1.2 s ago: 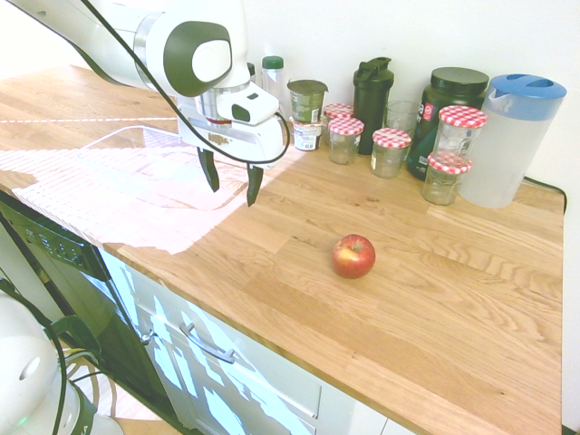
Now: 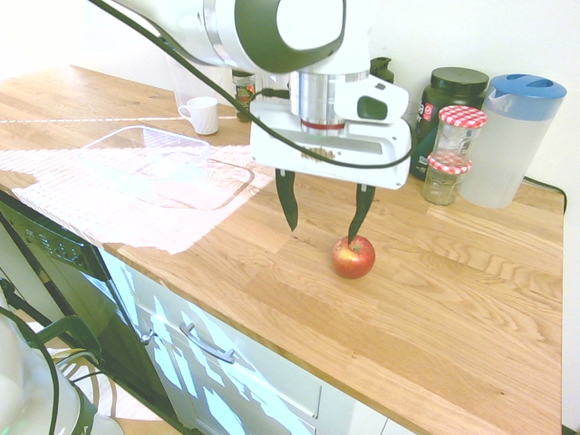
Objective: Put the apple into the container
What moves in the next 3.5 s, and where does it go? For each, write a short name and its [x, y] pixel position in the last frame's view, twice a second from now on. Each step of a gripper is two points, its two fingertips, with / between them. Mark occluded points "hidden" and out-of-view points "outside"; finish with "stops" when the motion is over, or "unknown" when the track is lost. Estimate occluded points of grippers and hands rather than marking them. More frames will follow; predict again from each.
red apple: [353, 256] [354, 255] [355, 254] [358, 245] [363, 217] [292, 143] [208, 117] [174, 144]
gripper: [352, 238]/[299, 225] [374, 259]/[322, 246] [378, 266]/[329, 252] [372, 259]/[335, 249] [378, 225]/[343, 217] [313, 128]/[280, 125] [217, 114]/[189, 113] [182, 142]/[156, 142]

